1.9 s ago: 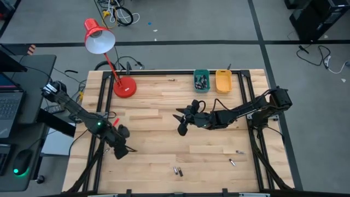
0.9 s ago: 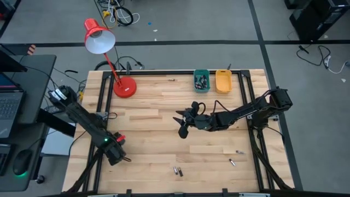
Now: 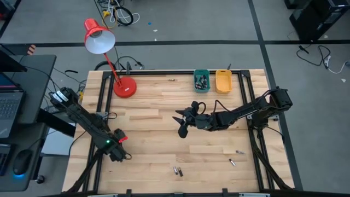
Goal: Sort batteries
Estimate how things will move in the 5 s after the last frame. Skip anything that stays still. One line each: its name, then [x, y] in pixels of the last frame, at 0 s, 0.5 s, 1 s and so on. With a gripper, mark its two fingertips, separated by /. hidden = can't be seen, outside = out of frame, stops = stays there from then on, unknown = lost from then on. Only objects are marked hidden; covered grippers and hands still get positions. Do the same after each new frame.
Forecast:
silver and black battery: hidden hidden hidden hidden hidden hidden [174, 116] [172, 104] [171, 93] hidden hidden
robot's left gripper: [110, 141]/[112, 145] [105, 145]/[108, 151] [106, 155]/[108, 158] [111, 153]/[112, 154] [128, 145]/[128, 146] [160, 133]/[160, 135] [170, 113]/[170, 114] [171, 102]/[171, 103] [168, 93]/[169, 95] [160, 92]/[162, 95] [161, 89]/[162, 92]
robot's right gripper: [173, 117]/[176, 112] [173, 117]/[176, 112] [173, 119]/[175, 114] [173, 121]/[175, 116] [173, 124]/[175, 119] [168, 128]/[170, 123] [166, 111]/[169, 107] [168, 100]/[169, 98] [171, 91]/[172, 90] [194, 76]/[195, 75] [217, 74]/[218, 74]

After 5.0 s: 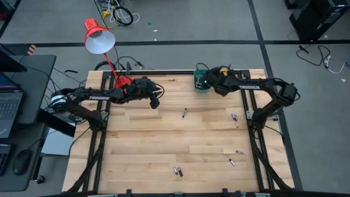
black battery with metallic end: [236, 118] [236, 118] [236, 118] [235, 118] [234, 119] [233, 119] hidden hidden hidden hidden [219, 117]
robot's right gripper: [217, 74]/[218, 74] [221, 78]/[226, 77] [229, 106]/[234, 104] [233, 118]/[238, 116] [231, 119]/[234, 118] [231, 119]/[232, 118] [218, 118]/[219, 118] [215, 118]/[217, 117] [215, 118]/[215, 117] [211, 115]/[212, 114] [212, 114]/[213, 113]

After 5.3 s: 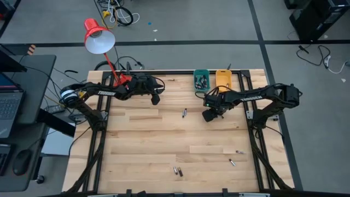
black battery with metallic end: [221, 116] [227, 113] [233, 110] [238, 108] hidden hidden hidden hidden [238, 109] [232, 108] hidden
robot's right gripper: [212, 115]/[215, 114] [216, 114]/[217, 114] [216, 94]/[216, 93] [225, 81]/[226, 80] [233, 86]/[238, 85] [240, 105]/[244, 104] [241, 108]/[244, 106] [239, 107]/[241, 106] [236, 109]/[238, 109] [233, 112]/[233, 111] [224, 95]/[225, 95]

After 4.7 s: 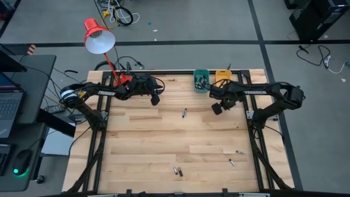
black battery with metallic end: [229, 108] hidden hidden [223, 82] stops
robot's left gripper: [163, 87]/[164, 90] [164, 88]/[165, 91] [164, 92]/[165, 94] [164, 92]/[165, 95] [165, 89]/[167, 91] [162, 90]/[163, 92] [159, 90]/[160, 93] [159, 90]/[161, 92] [160, 89]/[161, 92] [164, 82]/[166, 84] [166, 80]/[168, 82]
robot's right gripper: [227, 107]/[227, 107] [225, 86]/[225, 85] [224, 78]/[227, 77] [205, 88]/[208, 86] [181, 94]/[183, 91] [172, 79]/[173, 76] [172, 81]/[172, 78] [174, 79]/[174, 77] [173, 83]/[173, 80] [174, 82]/[174, 79] [176, 80]/[176, 78]

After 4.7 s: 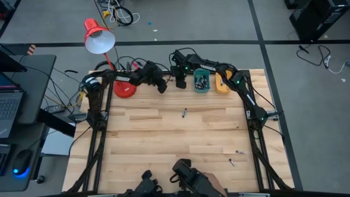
silver and gray battery: [170, 80] [170, 80] [170, 80] [171, 80] [173, 82] [175, 86] [177, 91] [178, 94] [178, 94] hidden hidden
robot's left gripper: [165, 81]/[167, 83] [166, 79]/[167, 81] [166, 73]/[167, 73] [166, 76]/[166, 76] [169, 81]/[169, 81] [170, 85]/[170, 85] [173, 90]/[173, 90] [169, 83]/[169, 84] [159, 81]/[159, 81] [154, 82]/[154, 83] [158, 81]/[158, 81]
robot's right gripper: [176, 81]/[176, 79] [176, 80]/[176, 78] [178, 79]/[178, 78] [177, 70]/[177, 70] [178, 71]/[178, 71] [183, 84]/[183, 83] [182, 88]/[183, 86] [182, 93]/[181, 91] stops

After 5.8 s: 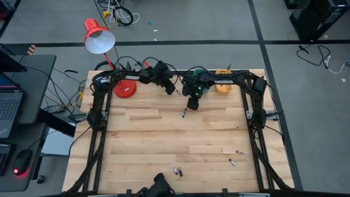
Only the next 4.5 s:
robot's right gripper: [191, 104]/[191, 101] [194, 96]/[195, 93] [196, 91]/[197, 89] [196, 92]/[197, 89] [196, 95]/[197, 93] [196, 95]/[197, 93] [194, 94]/[195, 92] [187, 86]/[188, 84] [183, 88]/[184, 87] [187, 82]/[188, 81]

